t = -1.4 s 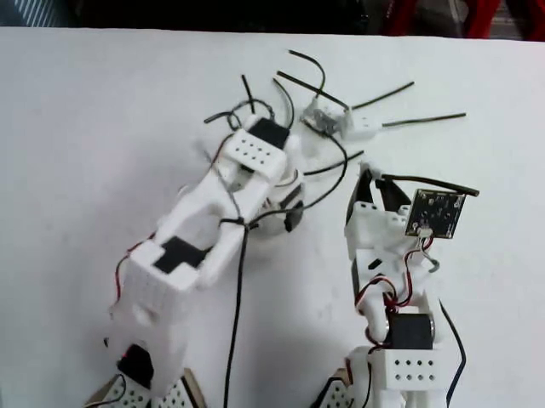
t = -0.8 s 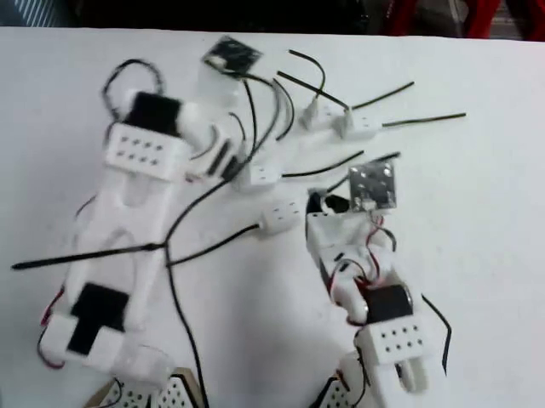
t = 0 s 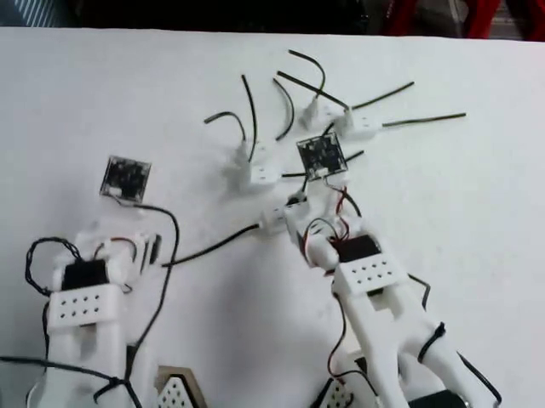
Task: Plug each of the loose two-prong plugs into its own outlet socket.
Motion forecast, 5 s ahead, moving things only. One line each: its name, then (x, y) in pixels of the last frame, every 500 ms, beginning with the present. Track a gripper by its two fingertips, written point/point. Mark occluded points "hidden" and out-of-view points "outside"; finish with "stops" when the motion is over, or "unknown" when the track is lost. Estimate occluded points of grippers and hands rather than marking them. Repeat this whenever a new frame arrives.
white two-prong plug with black cord: (297, 200) (295, 201) (292, 202) (294, 194) (310, 154) (312, 146) stops
white outlet socket with black cord: (281, 216) (281, 216) (280, 215) (284, 208) (303, 173) (307, 166) stops
left gripper: (151, 260)/(123, 253) (151, 261)/(123, 254) (151, 261)/(123, 255) (151, 262)/(123, 255) (151, 263)/(123, 256) (151, 263)/(123, 256) (140, 260)/(123, 256) (137, 262)/(124, 259) (136, 265)/(126, 262) (135, 268)/(127, 265) (130, 275)/(121, 274)
right gripper: (291, 201)/(303, 198) (289, 202)/(301, 199) (287, 204)/(299, 200) (288, 197)/(300, 194) (304, 159)/(316, 155) (309, 155)/(331, 150) (324, 201)/(350, 198) (329, 227)/(351, 225) (330, 246)/(347, 243) (332, 264)/(343, 262) (333, 281)/(343, 279)

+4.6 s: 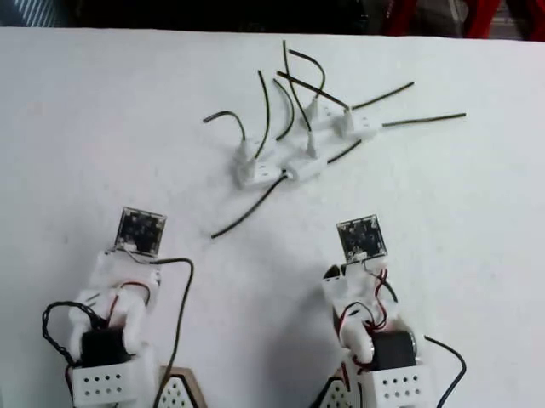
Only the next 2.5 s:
left gripper: (135, 269)/(127, 266) (129, 277)/(120, 275) stops
right gripper: (332, 268)/(342, 265) (333, 285)/(343, 282) stops

